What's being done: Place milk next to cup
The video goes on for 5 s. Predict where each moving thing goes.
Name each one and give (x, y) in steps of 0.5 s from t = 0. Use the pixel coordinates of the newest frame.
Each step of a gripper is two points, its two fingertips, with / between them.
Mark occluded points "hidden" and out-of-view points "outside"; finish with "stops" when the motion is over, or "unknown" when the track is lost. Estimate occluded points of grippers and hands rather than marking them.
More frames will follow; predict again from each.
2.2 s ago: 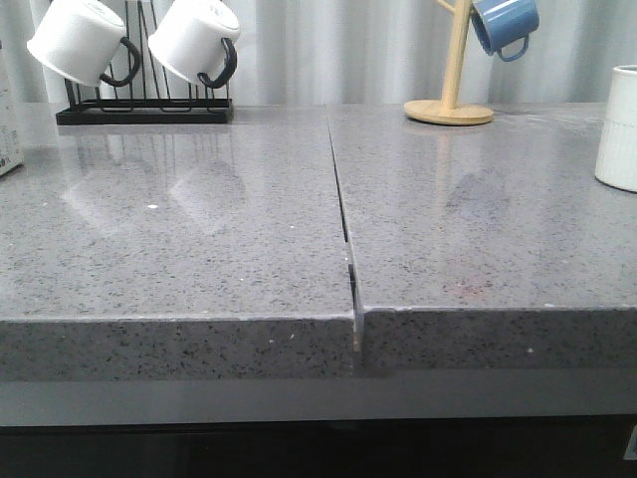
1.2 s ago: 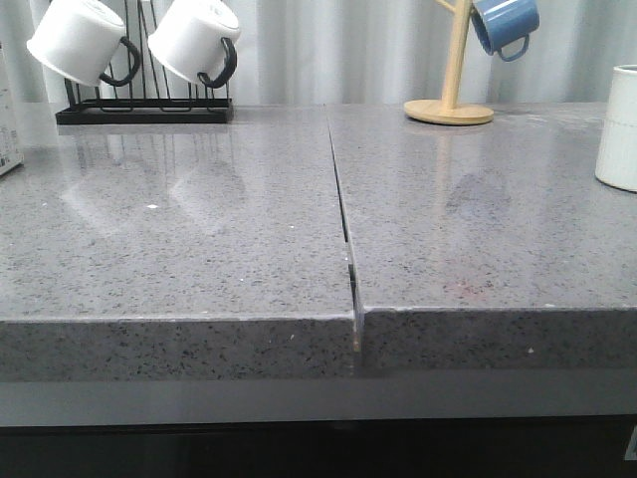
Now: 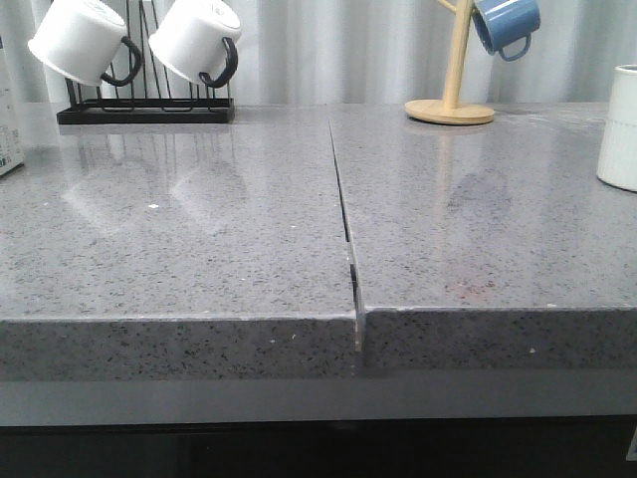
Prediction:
white HOME mug: (625, 128) (625, 128) (628, 128) (579, 111) (462, 101) (347, 132) stops
robot's right gripper: outside outside outside outside (498, 77)/(502, 77) (391, 127)/(395, 127) (395, 132)/(409, 132) (471, 75)/(477, 75) (619, 53)/(619, 53) outside outside

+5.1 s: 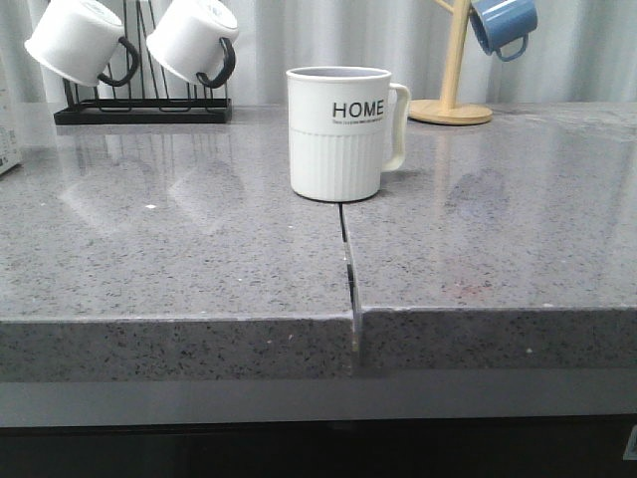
blue and white milk carton: (6, 112) (6, 112) (6, 112) (6, 112) (6, 112) (6, 112) (6, 109) (7, 102) (75, 95) (143, 89) (203, 86)
robot's left gripper: outside outside outside outside outside outside outside/(3, 62) outside/(8, 56) outside/(55, 15) (143, 40)/(192, 29) (233, 49)/(279, 39)

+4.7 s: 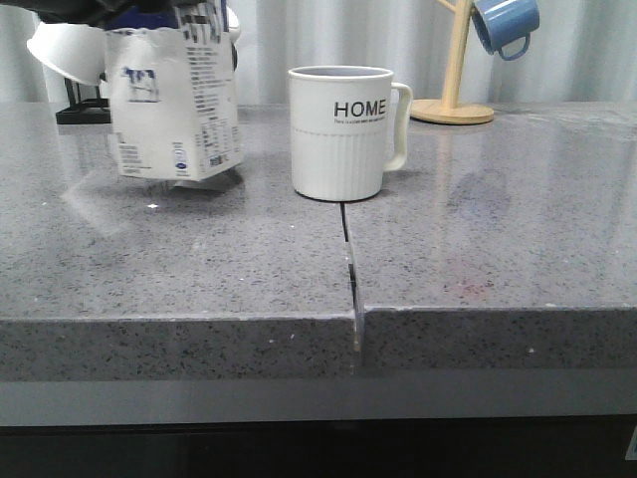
blue and white milk carton: (171, 87) (216, 90) (221, 92) (225, 93) stops
robot's left gripper: (193, 46)/(240, 36) (243, 62)/(289, 53) (239, 64)/(303, 51) (220, 47)/(290, 31) (146, 8)/outside outside outside outside outside stops

